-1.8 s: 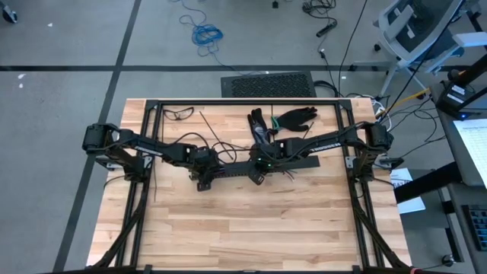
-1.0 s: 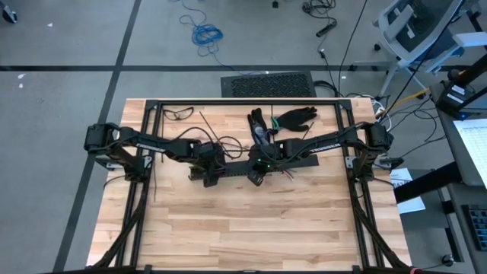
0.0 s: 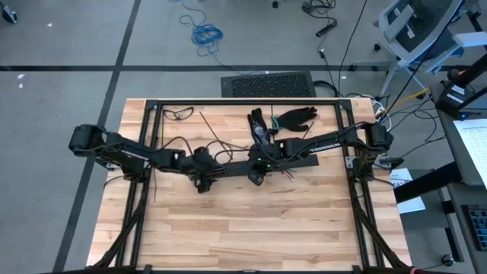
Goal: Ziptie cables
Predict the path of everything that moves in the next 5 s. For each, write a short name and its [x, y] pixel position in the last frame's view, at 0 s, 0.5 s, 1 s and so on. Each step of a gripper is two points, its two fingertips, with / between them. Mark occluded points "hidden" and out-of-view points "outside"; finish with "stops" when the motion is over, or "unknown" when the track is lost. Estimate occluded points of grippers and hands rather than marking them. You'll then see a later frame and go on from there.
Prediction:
robot's right gripper: [253, 171]/[255, 168] [252, 171]/[254, 168] [252, 171]/[254, 168] [252, 171]/[254, 168] [252, 171]/[254, 168] [249, 170]/[251, 167] [253, 165]/[254, 164] [257, 164]/[257, 164] [260, 162]/[260, 162] [260, 163]/[260, 163] [253, 167]/[253, 167]

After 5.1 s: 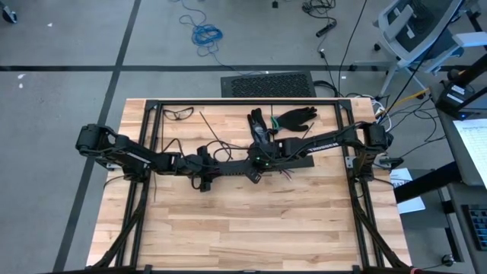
robot's left gripper: [221, 163]/[222, 175] [221, 163]/[222, 175] [219, 160]/[221, 177] [209, 157]/[211, 175] [204, 161]/[205, 179] [204, 160]/[206, 178] [203, 161]/[205, 178] [205, 166]/[206, 182] [209, 165]/[210, 178] stops

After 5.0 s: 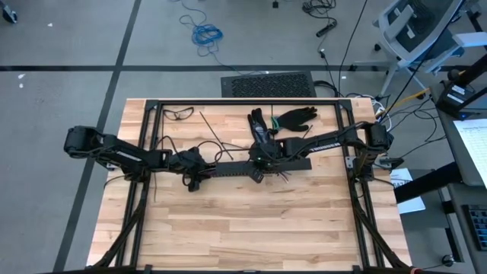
black cable duct cover: [263, 167] [256, 167] [250, 167] stops
robot's left gripper: [209, 167]/[210, 178] [209, 167]/[210, 178] [210, 166]/[211, 177] [212, 165]/[212, 176] [212, 165]/[212, 176] [211, 160]/[213, 178] [199, 159]/[201, 177] [199, 162]/[200, 180] [199, 163]/[201, 181] [202, 165]/[203, 177] [203, 165]/[203, 177]
robot's right gripper: [255, 165]/[255, 165] [244, 168]/[244, 168] [236, 167]/[236, 167] [228, 167]/[228, 167] [227, 166]/[227, 166] [227, 166]/[227, 166] [227, 166]/[227, 166] [227, 167]/[227, 167] [227, 167]/[227, 167] [253, 164]/[253, 164] [263, 166]/[263, 166]

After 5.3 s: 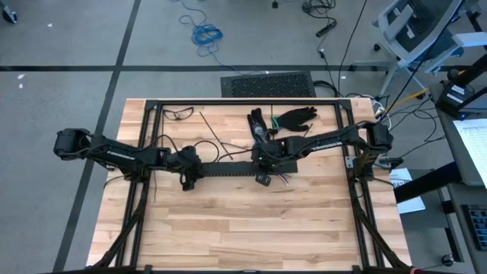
black cable duct cover: [250, 168] [244, 169] [248, 170] [248, 170] [249, 170] [248, 170] [248, 170] [246, 170] [237, 170] [230, 170] [229, 169]
robot's right gripper: [261, 168]/[261, 168] [257, 170]/[257, 170] [262, 170]/[262, 170] [262, 170]/[262, 170] [262, 170]/[262, 170] [261, 170]/[261, 170] [261, 170]/[261, 170] [260, 170]/[260, 170] [250, 170]/[250, 170] [241, 170]/[241, 170] [240, 168]/[240, 168]

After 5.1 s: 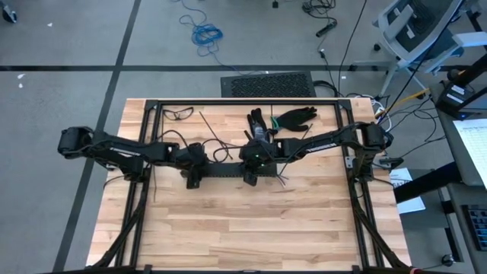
robot's left gripper: [209, 164]/[208, 176] [200, 160]/[200, 172] [201, 161]/[202, 173] [194, 164]/[194, 176] [193, 162]/[194, 174] [195, 161]/[197, 173] [196, 159]/[196, 171] [200, 159]/[201, 171] [199, 163]/[199, 175] [205, 163]/[205, 175] [205, 164]/[205, 175]
robot's right gripper: [239, 166]/[239, 166] [242, 166]/[242, 166] [243, 166]/[243, 166] [245, 165]/[245, 165] [245, 164]/[245, 164] [245, 164]/[245, 164] [244, 163]/[244, 163] [241, 163]/[241, 163] [242, 163]/[242, 163] [263, 165]/[263, 165] [272, 164]/[272, 164]

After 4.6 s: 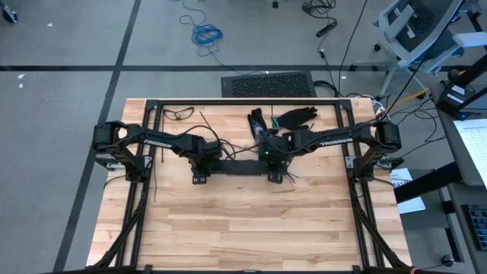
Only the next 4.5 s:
robot's right gripper: [268, 166]/[268, 166] [272, 164]/[272, 164] [275, 165]/[275, 165] [273, 165]/[273, 165] [273, 165]/[273, 165] [273, 165]/[273, 165] [270, 165]/[270, 165] [277, 166]/[277, 166] [276, 166]/[276, 166] [253, 163]/[253, 163]

